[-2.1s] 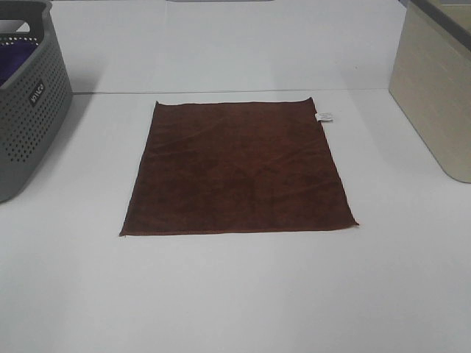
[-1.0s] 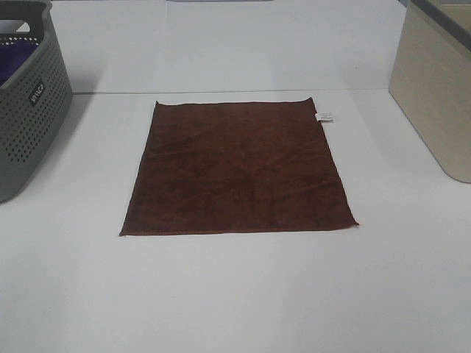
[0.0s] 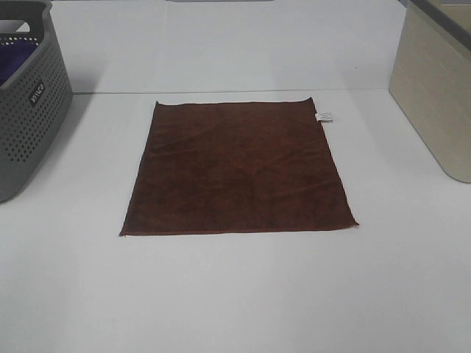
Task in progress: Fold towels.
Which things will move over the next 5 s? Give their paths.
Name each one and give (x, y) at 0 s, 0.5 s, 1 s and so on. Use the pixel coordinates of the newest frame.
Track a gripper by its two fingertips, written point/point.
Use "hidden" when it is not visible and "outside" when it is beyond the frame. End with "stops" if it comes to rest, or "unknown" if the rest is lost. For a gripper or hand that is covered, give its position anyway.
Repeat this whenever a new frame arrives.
right gripper: outside outside outside outside outside outside outside outside outside (418, 167)/(454, 191) (384, 170)/(419, 194)

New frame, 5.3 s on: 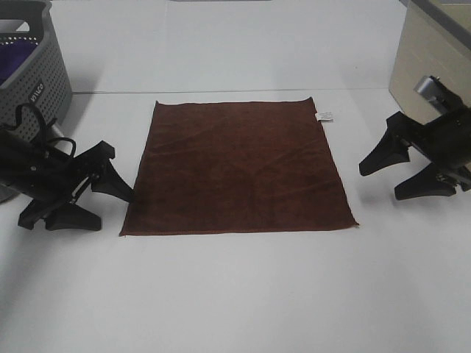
brown towel: (238, 169) (238, 169) (238, 169) (231, 179) (224, 186) (222, 182) (220, 179) (221, 176) (222, 173) stops
left gripper: (134, 198)/(101, 224) (155, 196)/(126, 218) (163, 206)/(149, 216) (145, 229)/(139, 233) (135, 227)/(129, 231) (140, 191)/(135, 194) (145, 162)/(137, 166) (152, 153)/(130, 160) (159, 144)/(124, 155) (163, 142)/(122, 155) (161, 156)/(128, 166)
right gripper: (361, 172)/(396, 196) (333, 182)/(363, 203) (315, 199)/(329, 208) (317, 220)/(322, 222) (316, 217)/(320, 219) (307, 181)/(311, 182) (298, 153)/(305, 156) (289, 146)/(309, 155) (279, 140)/(314, 154) (279, 137)/(323, 154) (295, 144)/(344, 156)

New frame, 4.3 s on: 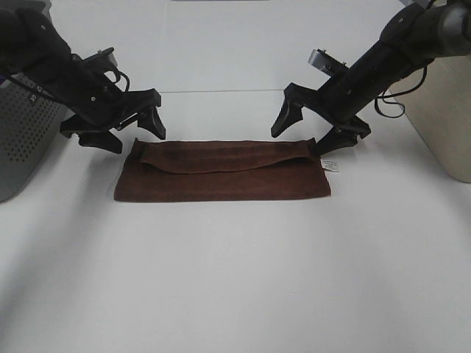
brown towel: (223, 171) (223, 171) (224, 171) (209, 166) (200, 162) (218, 167) (220, 168) (224, 167) (230, 166) (237, 165) (239, 165)
left gripper: (164, 138)/(120, 152) (162, 152)/(126, 163) (160, 165)/(132, 174) (150, 138)/(135, 142) (156, 114)/(152, 115) (235, 132)/(222, 137) (253, 115)/(218, 128) (233, 100)/(188, 113) (200, 100)/(155, 111) (168, 101)/(123, 108) outside
right gripper: (273, 135)/(316, 153) (290, 142)/(337, 156) (306, 148)/(358, 158) (306, 148)/(358, 158) (306, 149)/(358, 158) (305, 148)/(356, 158) (288, 135)/(335, 153) (274, 122)/(315, 146) (266, 114)/(303, 140) (258, 106)/(290, 135) (288, 96)/(332, 116)

